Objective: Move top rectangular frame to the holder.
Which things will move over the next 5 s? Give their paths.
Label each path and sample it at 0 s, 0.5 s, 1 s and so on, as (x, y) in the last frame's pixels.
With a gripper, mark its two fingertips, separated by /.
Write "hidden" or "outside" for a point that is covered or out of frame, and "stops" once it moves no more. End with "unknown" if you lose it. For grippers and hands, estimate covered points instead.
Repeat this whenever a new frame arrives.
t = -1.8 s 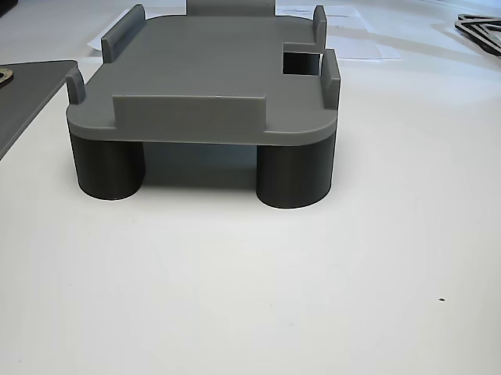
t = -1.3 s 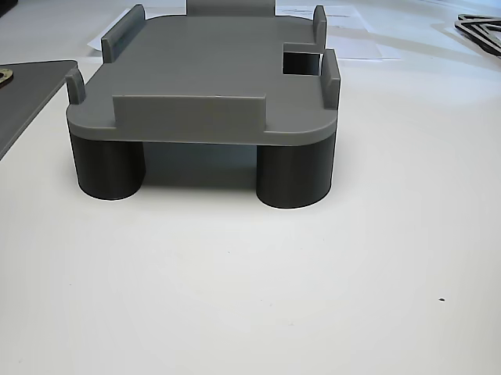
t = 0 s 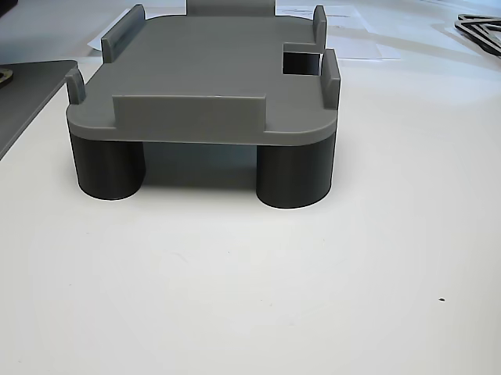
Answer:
rectangular frame with tan adhesive backing: (4, 77) (4, 77) (4, 77) (4, 77) (4, 77) (4, 77) hidden hidden hidden hidden (232, 4)

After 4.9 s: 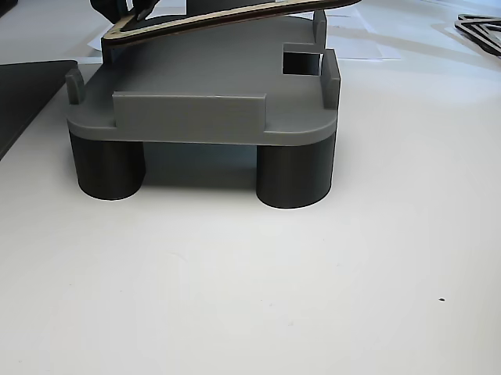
rectangular frame with tan adhesive backing: (233, 2) (225, 13) (218, 23) (210, 33) (207, 39) (207, 42) (207, 44) (207, 46) (210, 60) stops
black robot gripper: (120, 25)/(139, 20) (112, 41)/(131, 36) (105, 53)/(124, 49) (96, 61)/(116, 57) (93, 66)/(113, 62) (92, 69)/(112, 65) (92, 71)/(112, 67) (92, 73)/(113, 69) (97, 34)/(168, 26) outside outside

